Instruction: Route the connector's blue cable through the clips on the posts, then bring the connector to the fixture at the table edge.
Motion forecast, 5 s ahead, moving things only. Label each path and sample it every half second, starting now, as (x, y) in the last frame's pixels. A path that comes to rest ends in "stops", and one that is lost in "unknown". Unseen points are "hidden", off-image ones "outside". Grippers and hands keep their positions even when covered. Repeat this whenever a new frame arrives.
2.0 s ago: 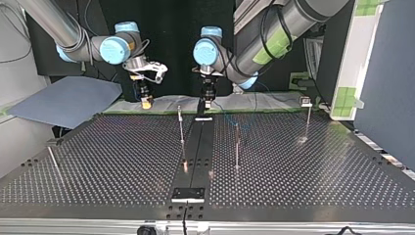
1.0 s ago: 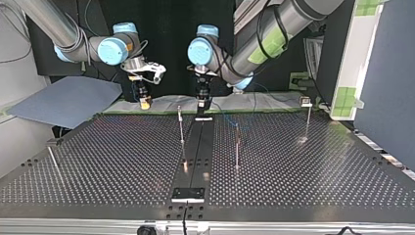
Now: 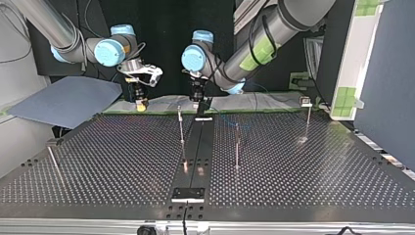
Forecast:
blue cable: (222, 114) (222, 116) (221, 118) (220, 119) (220, 120) stops
small grey connector: (141, 106) (139, 108) (136, 109) (134, 111) (133, 114) (130, 119) (128, 124) (129, 125) (131, 126) stops
robot's left gripper: (196, 107) (197, 110) (198, 114) (200, 120) (203, 127) (205, 129) (207, 132) stops
robot's right gripper: (143, 106) (141, 106) (138, 108) (134, 110) (132, 112) (133, 118) (129, 123) (133, 123) stops

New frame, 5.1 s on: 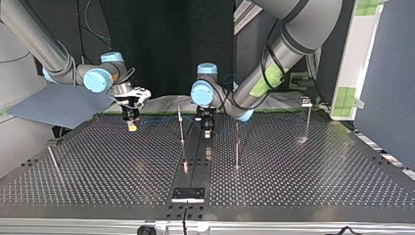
robot's left gripper: (208, 135) (204, 130) (199, 123) (192, 106) (187, 102) (182, 100) (181, 99) (182, 100) (184, 100) (183, 97) (176, 86)

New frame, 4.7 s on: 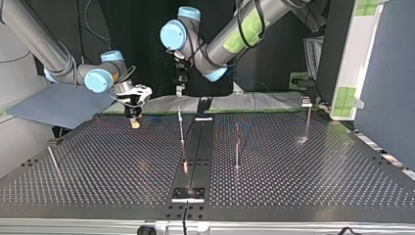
blue cable: (218, 120) (218, 120) (218, 120) (217, 120) (216, 120) (217, 120) (216, 120) (214, 120) (209, 118) (204, 117) (198, 116)
small grey connector: (136, 123) (136, 123) (136, 123) (132, 122) (132, 121) (134, 121) (133, 122) (128, 125) (115, 130) (97, 132) (78, 133)
robot's left gripper: (180, 91) (179, 88) (189, 87) (196, 83) (205, 77) (209, 65) (215, 52) (226, 39) (228, 36) stops
robot's right gripper: (138, 122) (138, 122) (138, 121) (134, 121) (134, 120) (136, 119) (137, 120) (131, 123) (118, 132) (96, 139) (77, 134)

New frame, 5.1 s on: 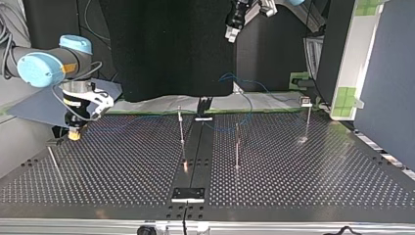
small grey connector: (75, 134) (67, 134) (59, 134) (58, 136) (61, 136) (64, 135) (70, 134) (63, 133) (58, 133) (54, 134) (51, 135)
robot's left gripper: (230, 39) (233, 41) (235, 43) (239, 44) (240, 45) (242, 45) stops
robot's right gripper: (78, 132) (80, 129) (63, 132) (60, 136) (65, 136) (68, 135) (75, 134) (68, 133) (59, 131) (57, 133) (55, 135)

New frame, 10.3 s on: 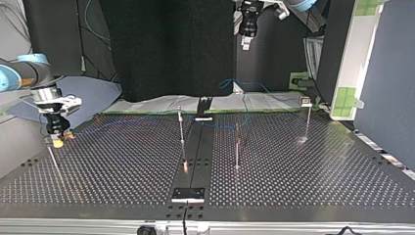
robot's left gripper: (245, 46) (246, 46) (246, 46) (246, 46) (247, 46) (247, 46) (248, 48) (248, 55) (253, 56) stops
robot's right gripper: (63, 141) (68, 139) (75, 135) (78, 133) (81, 133) (84, 128) (104, 121) (122, 118) (136, 119) (153, 113) (168, 95)

